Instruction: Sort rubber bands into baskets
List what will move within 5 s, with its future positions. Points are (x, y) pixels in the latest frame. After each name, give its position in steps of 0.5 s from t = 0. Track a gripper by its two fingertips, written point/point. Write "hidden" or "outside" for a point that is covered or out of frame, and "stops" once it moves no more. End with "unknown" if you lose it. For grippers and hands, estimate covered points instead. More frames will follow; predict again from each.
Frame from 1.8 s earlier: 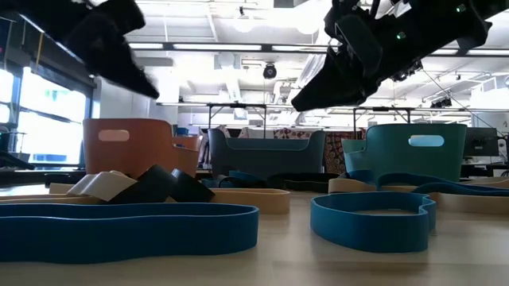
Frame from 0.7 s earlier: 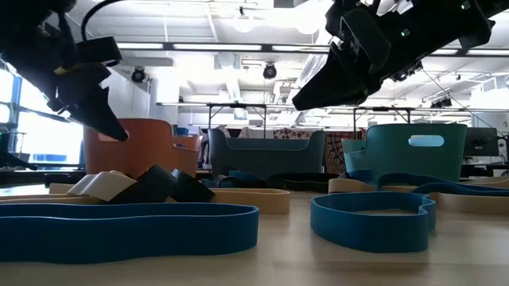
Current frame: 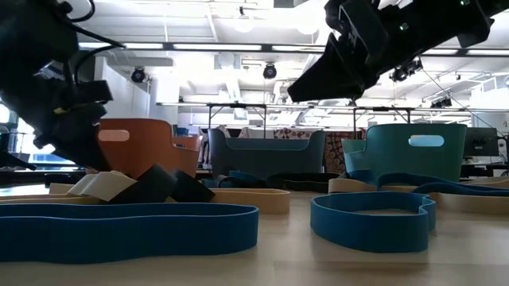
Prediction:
small black rubber band: hidden hidden hidden hidden hidden (170, 143) (196, 105) (199, 106) (196, 113) (206, 113) (224, 111)
robot's left gripper: (108, 172)/(109, 172) (113, 171)/(121, 172) (113, 174)/(120, 175) (108, 181)/(112, 185) (119, 185)/(119, 186) (157, 146)/(157, 146) (183, 111)/(183, 111) (186, 111)/(186, 111) (183, 115)/(183, 115) stops
robot's right gripper: (289, 93)/(292, 98) (289, 90)/(291, 95) (290, 89)/(292, 94) (288, 90)/(291, 96) (288, 90)/(291, 96) (280, 76)/(283, 82) (268, 65)/(270, 71) (233, 66)/(240, 79) (196, 94)/(209, 102) (203, 102)/(205, 102) (208, 100)/(208, 101)

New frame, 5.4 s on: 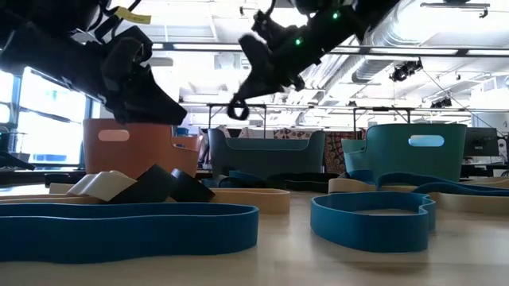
small black rubber band: (238, 110) (267, 131) (280, 140) (282, 139) hidden hidden hidden hidden hidden hidden hidden
robot's left gripper: (182, 121)/(185, 115) (179, 127)/(182, 123) (180, 128)/(183, 124) (182, 129)/(186, 125) stops
robot's right gripper: (238, 98)/(238, 98) (270, 129)/(270, 129) (279, 134)/(279, 134) (278, 128)/(278, 128) (280, 155)/(280, 155) (274, 151)/(274, 151) (270, 150)/(273, 150) (266, 137)/(273, 137) (255, 133)/(255, 133) (260, 158)/(264, 160) (255, 180)/(262, 183)

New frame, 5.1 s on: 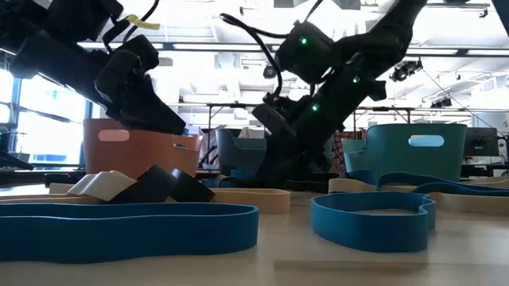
blue rubber band: (247, 178) (254, 177) (237, 157) (237, 154) (236, 151) (224, 146) (200, 143) (181, 111) (175, 104) hidden hidden
robot's left gripper: (183, 131)/(184, 127) (183, 131)/(183, 127) (188, 119)/(188, 116) (212, 108)/(213, 114) (217, 118)/(218, 126) (217, 120)/(219, 125) (214, 119)/(214, 119) (195, 89)/(195, 89) (182, 88)/(182, 88) (167, 107)/(167, 107) (165, 134)/(165, 134)
robot's right gripper: (256, 184)/(262, 187) (262, 169)/(262, 169) (238, 135)/(238, 135) (230, 122)/(230, 122) (227, 114)/(227, 114) (224, 111)/(224, 111) (224, 113)/(224, 113) (231, 123)/(238, 121) (238, 128)/(238, 128) (238, 130)/(239, 130) (237, 133)/(237, 133)

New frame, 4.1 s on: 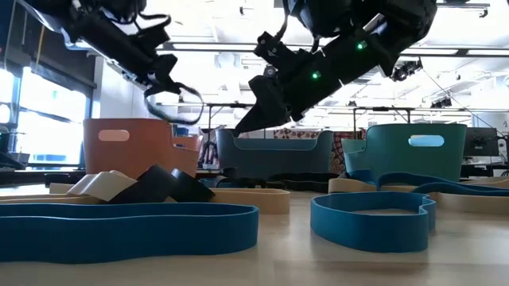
robot's left gripper: (180, 92)/(180, 92) (167, 111)/(167, 111) (163, 140)/(163, 140) (154, 150)/(156, 150) (159, 141)/(165, 144) (174, 114)/(180, 115) (194, 97)/(198, 95) (194, 94)/(198, 92) (194, 94)/(198, 92) (198, 84)/(199, 82) (197, 76)/(196, 73)
robot's right gripper: (238, 129)/(239, 129) (239, 130)/(239, 130) (239, 137)/(239, 137) (239, 137)/(239, 137) (242, 142)/(242, 142) (250, 154)/(250, 154) (271, 173)/(274, 174) (273, 177)/(277, 183) (276, 198)/(278, 200) (289, 144)/(289, 144) (298, 123)/(299, 125)

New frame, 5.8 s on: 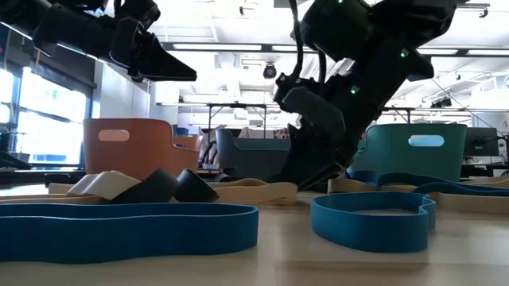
tan rubber band: (243, 193) (249, 185) (297, 133) (326, 102) hidden hidden hidden hidden hidden hidden hidden
robot's right gripper: (277, 194)/(283, 196) (278, 166)/(278, 167) (310, 93)/(310, 93) (356, 63)/(356, 63) (394, 96)/(395, 96) (413, 139)/(413, 139) (405, 140)/(416, 135) (379, 108)/(380, 108) (333, 99)/(336, 100) (314, 159)/(322, 158) (317, 179)/(322, 177)

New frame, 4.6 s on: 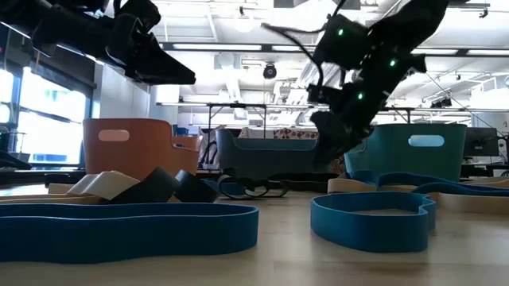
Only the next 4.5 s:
robot's right gripper: (314, 166)/(321, 164) (317, 178)/(320, 176) (294, 150)/(294, 150) (310, 167)/(314, 164) (314, 178)/(318, 175) (309, 174)/(314, 171) (317, 180)/(317, 180) (314, 173)/(318, 169) (317, 173)/(317, 173) (303, 131)/(303, 131)

